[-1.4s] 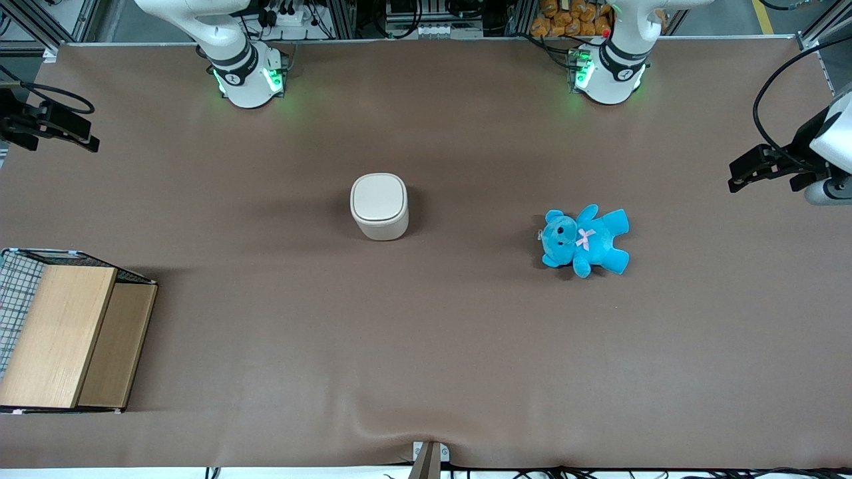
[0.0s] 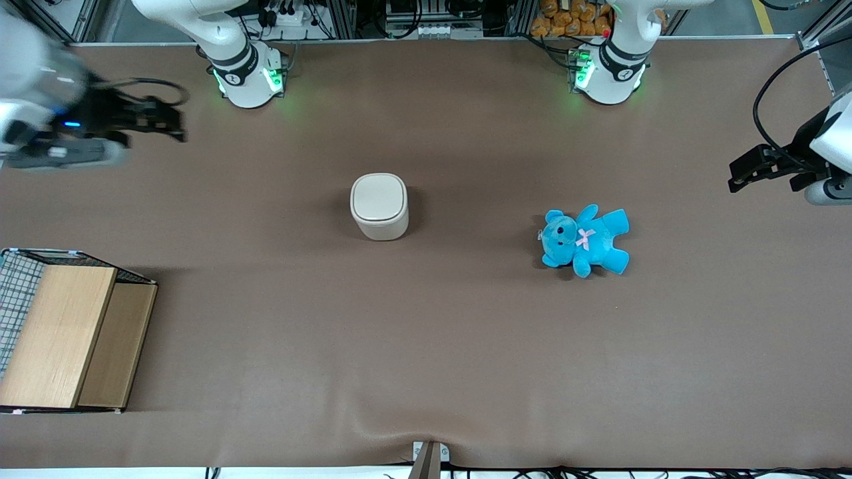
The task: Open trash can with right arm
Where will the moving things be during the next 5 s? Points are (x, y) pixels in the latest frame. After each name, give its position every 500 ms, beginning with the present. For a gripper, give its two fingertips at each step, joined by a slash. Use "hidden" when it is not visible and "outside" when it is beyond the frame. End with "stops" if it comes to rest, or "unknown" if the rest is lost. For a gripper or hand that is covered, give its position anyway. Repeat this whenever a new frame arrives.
gripper: (133, 143)/(184, 137) (280, 167)/(292, 165) (338, 201)/(339, 201) (351, 202)/(352, 202) (364, 192)/(365, 192) (364, 193)/(365, 193) (365, 193)/(365, 193) (368, 181)/(369, 181) (343, 183)/(361, 184) (251, 216)/(298, 220) (156, 226)/(205, 228)

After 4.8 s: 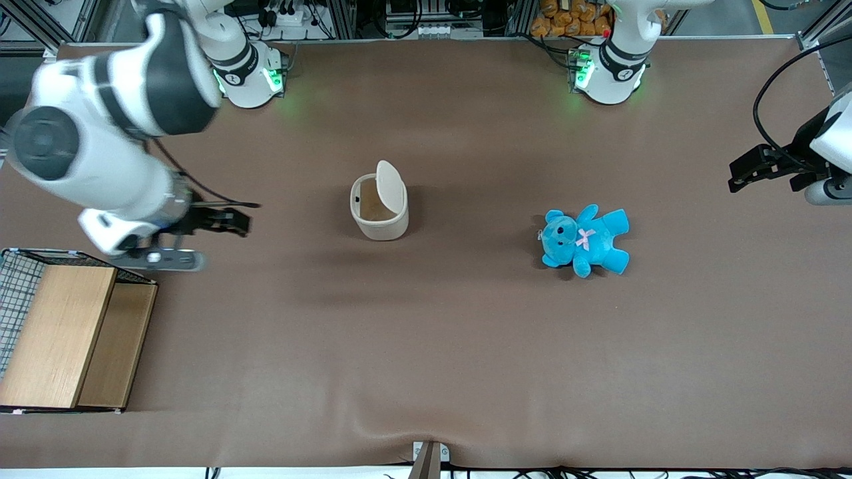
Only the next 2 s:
gripper: (194, 230)/(242, 232) (112, 222)/(161, 223) (67, 193)/(119, 195) (46, 173)/(99, 178) (23, 150)/(80, 154)

